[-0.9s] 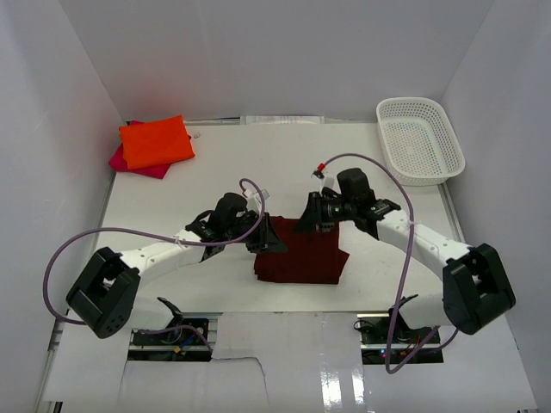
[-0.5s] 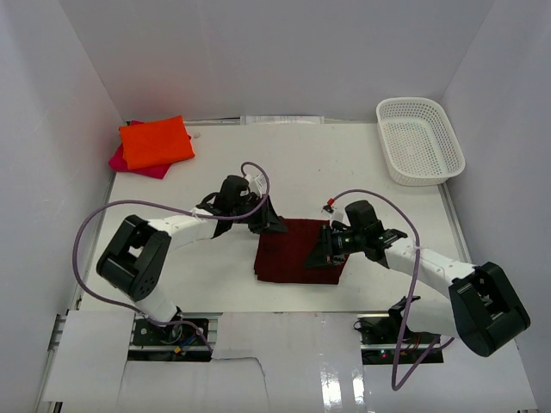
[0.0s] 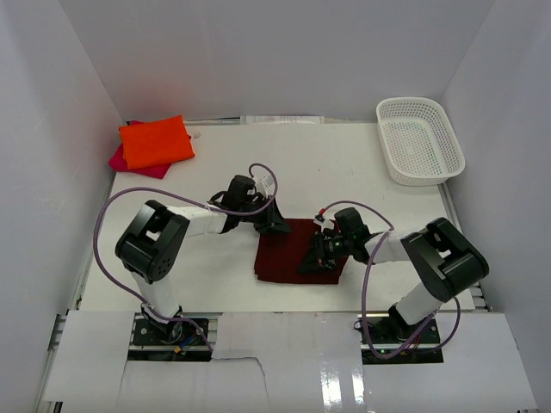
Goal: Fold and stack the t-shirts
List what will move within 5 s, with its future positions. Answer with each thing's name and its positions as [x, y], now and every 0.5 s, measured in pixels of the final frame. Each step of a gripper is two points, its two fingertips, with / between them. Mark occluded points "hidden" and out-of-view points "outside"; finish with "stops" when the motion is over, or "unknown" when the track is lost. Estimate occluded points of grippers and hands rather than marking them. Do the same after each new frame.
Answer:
dark red folded t-shirt: [300, 251] [300, 251] [301, 249] [301, 249] [302, 249] [304, 249] [299, 241] [276, 206] [252, 175] [226, 155] [205, 144]
robot's left gripper: [288, 231]/[291, 230] [267, 230]/[270, 229] [249, 210]/[265, 203] [247, 230]/[266, 221] [263, 227]/[279, 219] [273, 227]/[274, 227] [275, 222]/[275, 221] [250, 180]/[250, 180] [226, 145]/[226, 145] [200, 132]/[200, 132] [170, 110]/[170, 110]
robot's right gripper: [298, 270]/[299, 271] [298, 271]/[299, 271] [300, 268]/[301, 269] [301, 267]/[302, 268] [301, 267]/[302, 268] [301, 267]/[302, 268] [291, 218]/[306, 216] [303, 225]/[320, 222] [306, 229]/[323, 227] [305, 232]/[322, 230] [305, 240]/[321, 239]

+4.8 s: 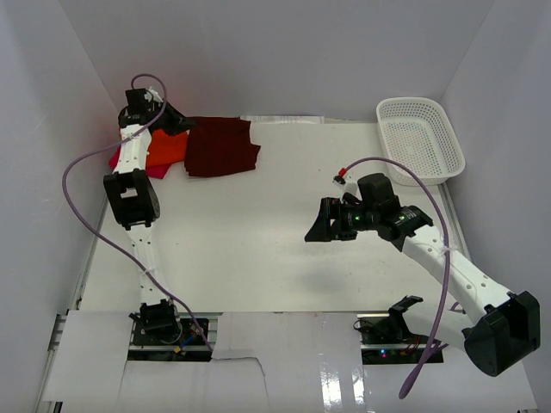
dark red folded t-shirt: [220, 147] [189, 141] [164, 137] [164, 137] [164, 137] [164, 137] [162, 136] stops
robot's left gripper: [195, 123]/[195, 123] [127, 106]/[127, 106] [137, 131]/[137, 131] [135, 132]/[142, 120] [130, 82]/[148, 73] [130, 134]/[151, 123] [133, 138]/[154, 127] [128, 133]/[150, 123] [120, 105]/[149, 91] [127, 177]/[158, 165] [127, 187]/[159, 175]
robot's right gripper: [305, 237]/[322, 235] [305, 243]/[321, 242] [305, 244]/[321, 244] [305, 248]/[321, 249] [305, 251]/[320, 251] [305, 254]/[319, 254] [303, 259]/[317, 259] [303, 261]/[316, 261] [303, 246]/[317, 243] [308, 225]/[325, 218] [310, 224]/[328, 215]

